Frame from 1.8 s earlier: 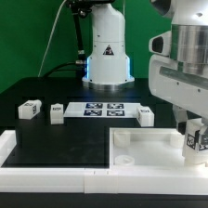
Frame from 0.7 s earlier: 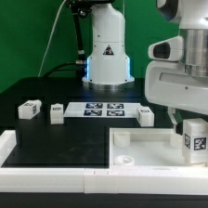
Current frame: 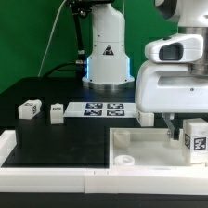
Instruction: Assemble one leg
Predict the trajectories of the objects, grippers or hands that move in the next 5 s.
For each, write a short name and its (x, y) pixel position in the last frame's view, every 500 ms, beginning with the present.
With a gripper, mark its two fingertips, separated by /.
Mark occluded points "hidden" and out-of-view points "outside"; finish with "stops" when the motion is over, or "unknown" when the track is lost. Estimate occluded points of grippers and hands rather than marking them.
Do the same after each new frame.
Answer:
gripper: (178, 139)/outside (187, 139)/outside (188, 138)/(206, 141) (189, 137)/(200, 144) (187, 135)/(202, 146) (177, 136)/outside (175, 138)/outside (171, 140)/outside (181, 140)/(200, 141) (185, 139)/(203, 144) (188, 137)/(197, 144)

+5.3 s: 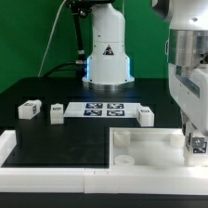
gripper: (189, 137)/(195, 144) (184, 135)/outside (178, 138)/outside (176, 140)/outside (187, 141)/(206, 141) (186, 139)/(205, 143) (185, 137)/(197, 144) (190, 136)/(191, 143) (192, 135)/(189, 144) (194, 133)/(191, 149) (194, 133)/(192, 149)

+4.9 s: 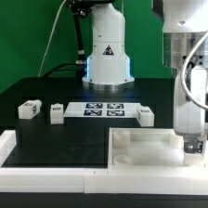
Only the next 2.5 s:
white table leg with tags: (195, 146) (195, 146) (195, 146) (192, 146) (184, 145) (180, 145)
white square tabletop: (157, 151) (157, 151) (157, 151) (155, 151) (150, 149) (147, 148)
gripper: (194, 133)/(191, 149) (184, 131)/(206, 146) (179, 133)/outside (186, 137)/outside (184, 137)/(205, 140) (166, 134)/(183, 140)

